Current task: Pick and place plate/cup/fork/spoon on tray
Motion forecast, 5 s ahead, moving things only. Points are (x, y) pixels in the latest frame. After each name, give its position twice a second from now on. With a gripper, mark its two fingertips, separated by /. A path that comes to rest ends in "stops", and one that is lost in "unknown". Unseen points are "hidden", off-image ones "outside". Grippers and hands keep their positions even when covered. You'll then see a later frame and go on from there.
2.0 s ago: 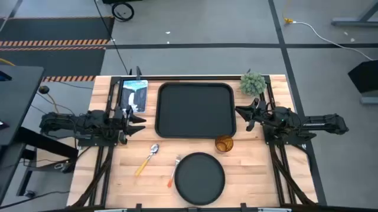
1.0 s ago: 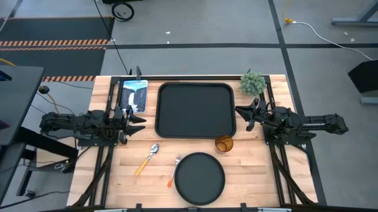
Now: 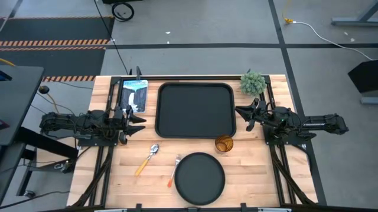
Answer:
robot's left gripper: (146, 121)/(145, 127) (146, 121)/(145, 127) (146, 121)/(145, 127) (146, 121)/(145, 127) (146, 121)/(145, 127) (146, 121)/(145, 127) (146, 121)/(145, 127) (145, 119)/(144, 125) (134, 93)/(137, 96) (125, 88)/(128, 89) (153, 106)/(154, 109)
robot's right gripper: (235, 109)/(236, 107) (235, 109)/(236, 107) (235, 109)/(236, 107) (235, 109)/(236, 107) (235, 109)/(236, 107) (235, 109)/(236, 107) (235, 109)/(236, 107) (235, 109)/(236, 107) (235, 112)/(235, 111) (234, 120)/(234, 119) (234, 119)/(234, 117)

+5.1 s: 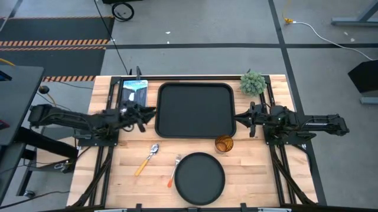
amber glass cup: (224, 144) (224, 144) (224, 144) (224, 144) (224, 144) (224, 144) (223, 144) (222, 144) (220, 144) (221, 139) (218, 113)
robot's left gripper: (158, 109)/(159, 112) (180, 117)/(182, 121) (202, 124)/(204, 129) (216, 131)/(218, 137) (218, 132)/(222, 139) (218, 132)/(221, 139) (217, 133)/(220, 140) (217, 136)/(219, 140) (218, 134)/(218, 135) (221, 133)/(221, 133) (216, 96)/(216, 96)

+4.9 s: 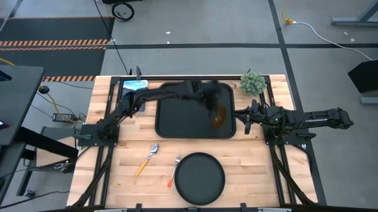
amber glass cup: (218, 117) (217, 99) (216, 94) (216, 92) (216, 92) (219, 92) (223, 90) stops
robot's left gripper: (217, 105)/(217, 105) (216, 78)/(216, 78) (214, 85)/(215, 86) (214, 78)/(217, 83) (204, 91)/(205, 95) (213, 93)/(215, 97) (211, 98)/(212, 102) (200, 114)/(200, 119) (193, 133)/(192, 138) (187, 143)/(184, 148) (177, 152)/(178, 157)

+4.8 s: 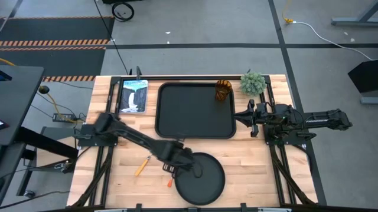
round black plate: (200, 178) (200, 178) (200, 178) (199, 178) (199, 177) (205, 162) (206, 138) (204, 117) (201, 107) stops
robot's left gripper: (180, 148)/(178, 153) (185, 152)/(187, 157) (189, 151)/(192, 157) (189, 153)/(190, 157) (191, 154)/(191, 154) (194, 140)/(194, 140) (194, 120)/(194, 120) (189, 102)/(189, 102) (186, 95)/(186, 95) stops

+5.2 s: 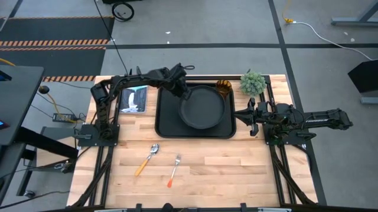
round black plate: (202, 107) (200, 111) (202, 112) (205, 114) stops
robot's left gripper: (186, 96)/(186, 96) (184, 97)/(184, 97) (186, 100)/(187, 100) (183, 103)/(186, 105) (179, 104)/(179, 108) (178, 105)/(178, 109) (183, 109)/(183, 112) (176, 123)/(177, 127) (176, 151)/(178, 154) (177, 158)/(181, 161) (174, 164)/(179, 168)

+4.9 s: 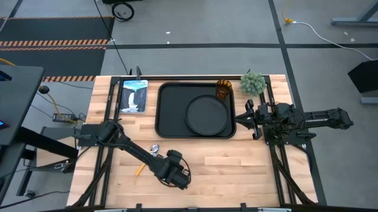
fork with orange handle: hidden hidden hidden hidden hidden (173, 124) (172, 119) (174, 115) (177, 115) stops
robot's left gripper: (174, 165)/(179, 168) (173, 169)/(177, 171) (175, 169)/(176, 170) (173, 167)/(173, 167) (175, 154)/(175, 154) (177, 122)/(177, 123) (170, 110)/(170, 111) (176, 114)/(176, 114) (177, 113)/(178, 113) (177, 122)/(180, 123) (158, 150)/(160, 152)

